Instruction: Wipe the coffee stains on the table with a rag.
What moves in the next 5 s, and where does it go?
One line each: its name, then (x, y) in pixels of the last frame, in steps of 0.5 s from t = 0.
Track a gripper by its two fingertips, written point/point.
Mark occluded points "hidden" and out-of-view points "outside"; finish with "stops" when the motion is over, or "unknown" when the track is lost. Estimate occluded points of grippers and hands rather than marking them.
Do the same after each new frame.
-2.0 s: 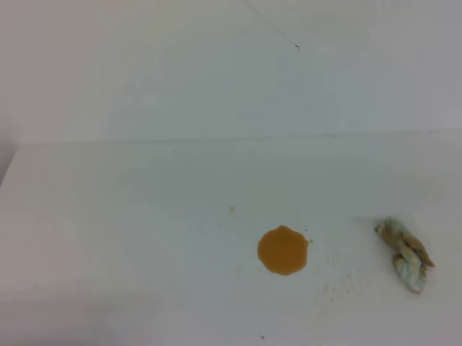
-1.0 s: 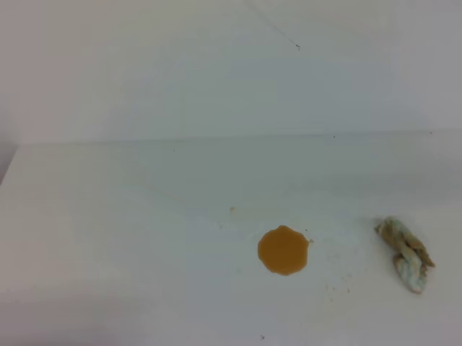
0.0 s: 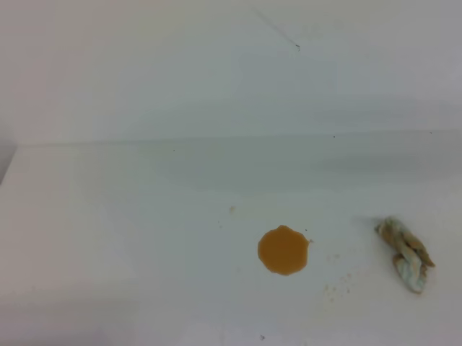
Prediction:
stained light green rag: (406, 253) (406, 253) (406, 253) (407, 247) (357, 214) (325, 224) (303, 243) (291, 246) (283, 249) (274, 252) (269, 254)
black robot gripper: outside (421, 213)/(426, 192) (401, 239)/(396, 218) (405, 236)/(393, 218) (359, 204)/(353, 186) (321, 216)/(315, 203) (292, 238)/(285, 230) (276, 244)/(270, 236) (268, 247)/(262, 239) (258, 252)/(252, 243) (256, 254)/(249, 246)

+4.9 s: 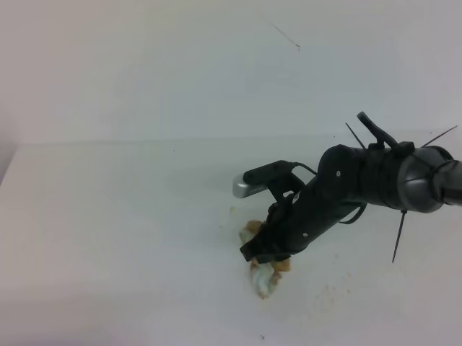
stained light green rag: (265, 258) (286, 239) (273, 247) (265, 243) (335, 186) (386, 203) (392, 239) (390, 247) stops
black robot gripper: (249, 259)/(243, 250) (282, 236)/(276, 228) (269, 242)/(261, 233) (260, 238)/(251, 229) (334, 179)/(326, 170) (388, 197)/(382, 188) (389, 231)/(384, 221) (392, 220)/(386, 210) (397, 199)/(392, 188) (400, 186)/(395, 175) outside

